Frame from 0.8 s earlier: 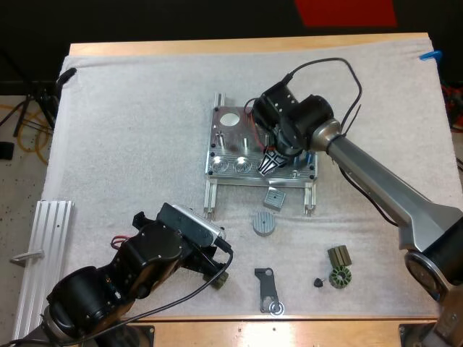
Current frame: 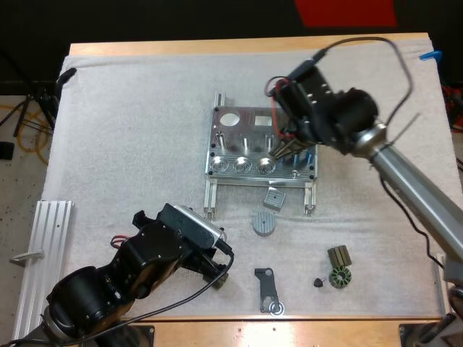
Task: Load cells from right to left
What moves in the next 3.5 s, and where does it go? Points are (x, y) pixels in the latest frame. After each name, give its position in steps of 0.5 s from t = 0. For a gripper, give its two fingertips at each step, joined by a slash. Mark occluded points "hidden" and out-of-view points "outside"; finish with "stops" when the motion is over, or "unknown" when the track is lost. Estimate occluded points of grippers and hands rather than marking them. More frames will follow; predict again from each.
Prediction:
robot's left gripper: (195, 214)/(226, 229) (198, 192)/(228, 214) (178, 162)/(207, 187) (122, 178)/(158, 198) (94, 230)/(133, 242) (79, 257)/(117, 261) (99, 255)/(132, 257) (111, 251)/(135, 254)
robot's right gripper: (296, 134)/(312, 112) (357, 116)/(381, 97) (392, 172)/(417, 154) (422, 199)/(451, 185) (439, 230)/outside (447, 259)/outside (448, 255)/(453, 254) (440, 245)/(440, 245)

